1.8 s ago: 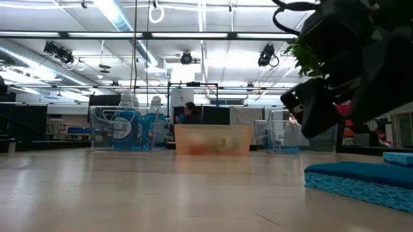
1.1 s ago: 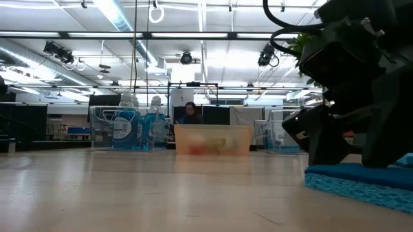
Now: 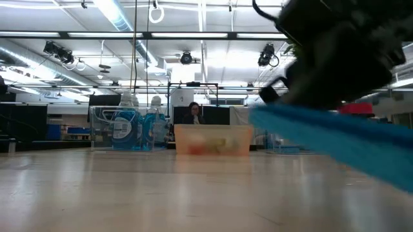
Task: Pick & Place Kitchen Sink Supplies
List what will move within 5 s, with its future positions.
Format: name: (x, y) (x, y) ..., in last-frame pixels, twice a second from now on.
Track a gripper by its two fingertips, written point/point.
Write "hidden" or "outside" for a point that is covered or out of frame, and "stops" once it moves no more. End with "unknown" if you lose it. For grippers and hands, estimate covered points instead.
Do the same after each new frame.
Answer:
blue scrub sponge: (348, 142) (263, 101) (242, 88) (243, 79) (270, 87) (286, 93) (298, 109) (310, 128) (311, 130) (312, 131) (314, 133)
robot's right gripper: (293, 114)/(293, 115) (227, 70)/(227, 70) (233, 67)/(233, 67) (250, 64)/(250, 64) (283, 74)/(283, 74) (299, 79)/(299, 79) (309, 93)/(309, 93) (303, 93)/(308, 94) (287, 84)/(300, 87) (271, 69)/(278, 71) (322, 70)/(303, 81)

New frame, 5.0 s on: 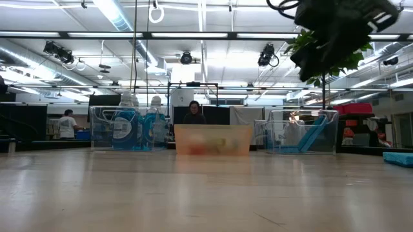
blue scrub sponge: (401, 159) (401, 159) (401, 159) (401, 159) (401, 159) (401, 158) (397, 150) (373, 118) (317, 79) (301, 79) (290, 78)
robot's right gripper: (322, 70)/(303, 81) (371, 96)/(350, 106) (409, 101)/(384, 108) outside/(395, 120) outside outside outside (387, 116)/(387, 116) (324, 82)/(324, 82) (306, 83)/(306, 83) (294, 78)/(294, 78)

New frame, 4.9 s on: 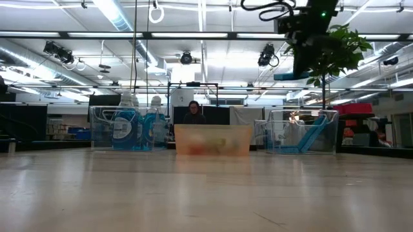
blue scrub sponge: (291, 76) (287, 85) (287, 105) (290, 119) (290, 131) (288, 142) stops
robot's right gripper: (295, 76)/(295, 76) (288, 84)/(288, 84) (285, 104)/(285, 104) (287, 118)/(287, 118) (289, 124)/(289, 124) (286, 125)/(290, 122) (272, 112)/(276, 111) (264, 83)/(264, 87) (287, 105)/(287, 105) (299, 131)/(299, 131) (290, 124)/(290, 124)

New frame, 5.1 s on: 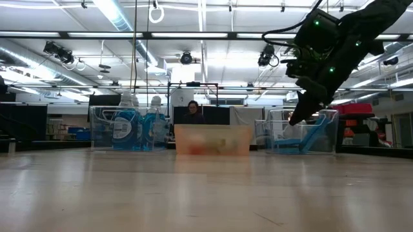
robot's right gripper: (290, 124)/(290, 124) (287, 122)/(287, 122) (281, 83)/(281, 83) (325, 10)/(325, 10) outside outside outside outside outside outside outside

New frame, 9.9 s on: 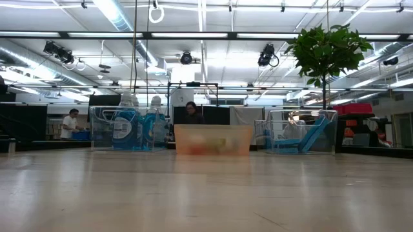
blue Dawn dish soap bottle: hidden (310, 6) (209, 19) (174, 51) (168, 87) (163, 117) stops
robot's right gripper: outside outside outside (172, 19)/(175, 28) (161, 63)/(165, 68) (162, 81)/(167, 85) (164, 77)/(172, 86) (174, 26)/(179, 39) outside/(204, 3) (247, 23)/(247, 24) (278, 11)/(278, 11)

